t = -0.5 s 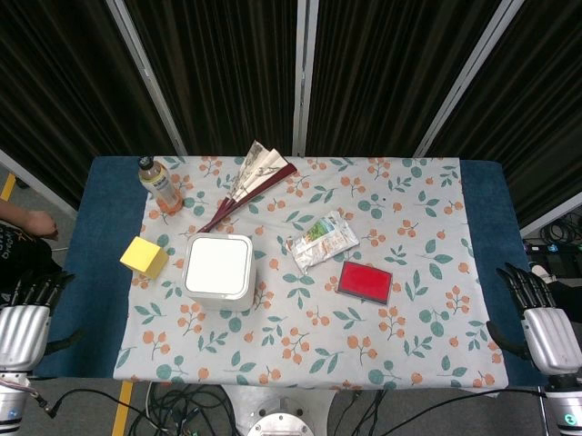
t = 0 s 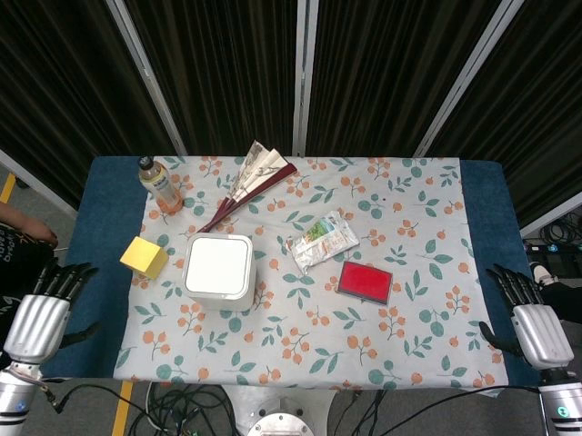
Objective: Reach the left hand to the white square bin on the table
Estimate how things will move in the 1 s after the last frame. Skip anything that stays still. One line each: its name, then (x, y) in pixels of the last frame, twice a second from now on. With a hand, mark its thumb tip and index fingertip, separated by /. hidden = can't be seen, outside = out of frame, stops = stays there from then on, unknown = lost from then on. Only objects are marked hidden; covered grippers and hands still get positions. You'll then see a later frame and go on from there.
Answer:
left robot hand: (99, 323)/(98, 268) (176, 318)/(205, 274) (191, 315)/(210, 284)

